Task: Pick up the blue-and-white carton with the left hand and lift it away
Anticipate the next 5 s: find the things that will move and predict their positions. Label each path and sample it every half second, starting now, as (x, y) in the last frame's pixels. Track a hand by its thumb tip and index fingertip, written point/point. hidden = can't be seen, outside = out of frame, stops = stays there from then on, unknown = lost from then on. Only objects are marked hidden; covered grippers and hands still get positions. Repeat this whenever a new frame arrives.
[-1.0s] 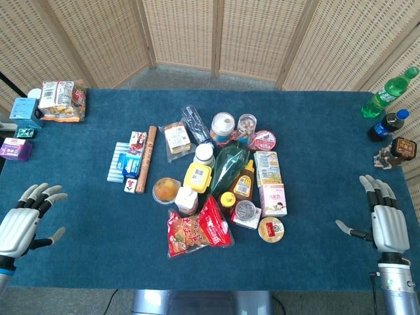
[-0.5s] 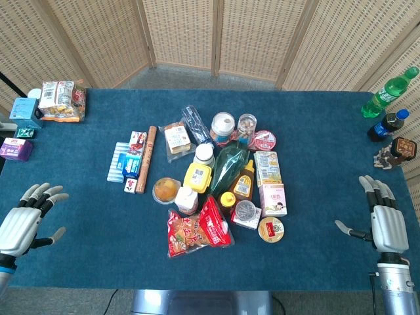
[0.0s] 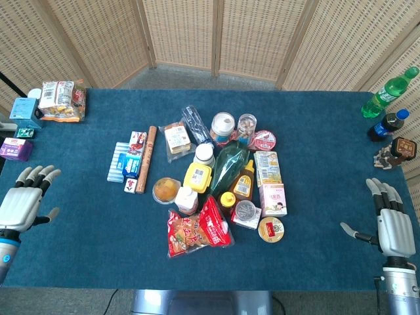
blue-and-white carton: (135, 154) (135, 154) (135, 154) (135, 154) (138, 153) (146, 145) (142, 148) stops
long brown roll: (146, 159) (146, 159) (146, 159) (146, 159) (152, 160) (164, 156) stops
dark clear plastic sleeve: (196, 126) (196, 126) (196, 126) (196, 126) (196, 126) (203, 123) stops
orange jelly cup: (166, 190) (166, 190) (166, 190) (166, 190) (167, 190) (174, 189) stops
left robot hand: (58, 209)/(60, 171) (77, 185)/(79, 148) (106, 171)/(110, 136) (119, 173)/(121, 137) (127, 172)/(130, 137) (145, 164)/(150, 135) (142, 169)/(146, 134) (136, 169)/(144, 134) (137, 167)/(149, 135) (138, 167)/(150, 138) (136, 167)/(149, 143)
right robot hand: (341, 223)/(367, 180) (346, 226)/(375, 183) (356, 229)/(387, 187) (358, 230)/(391, 189) (363, 234)/(398, 193) (369, 237)/(406, 197) (370, 238)/(407, 198) (369, 238)/(407, 198) (373, 239)/(413, 199) (375, 238)/(415, 200) (377, 239)/(419, 200)

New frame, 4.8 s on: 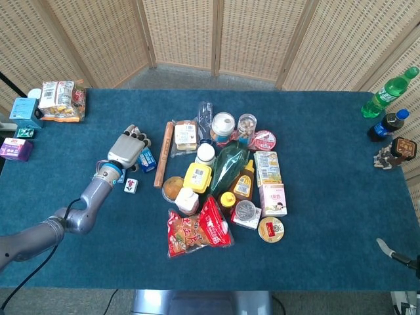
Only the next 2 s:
blue-and-white carton: (142, 150) (140, 152) (135, 148) (117, 133) (100, 113)
left robot hand: (137, 167)/(150, 142) (135, 167)/(148, 144) (136, 159)/(143, 136) (118, 145)/(121, 123) (96, 129)/(100, 100)
right robot hand: (377, 239)/(419, 200) (378, 240)/(419, 201) (376, 238)/(418, 199) (371, 237)/(409, 198) (360, 234)/(395, 196)

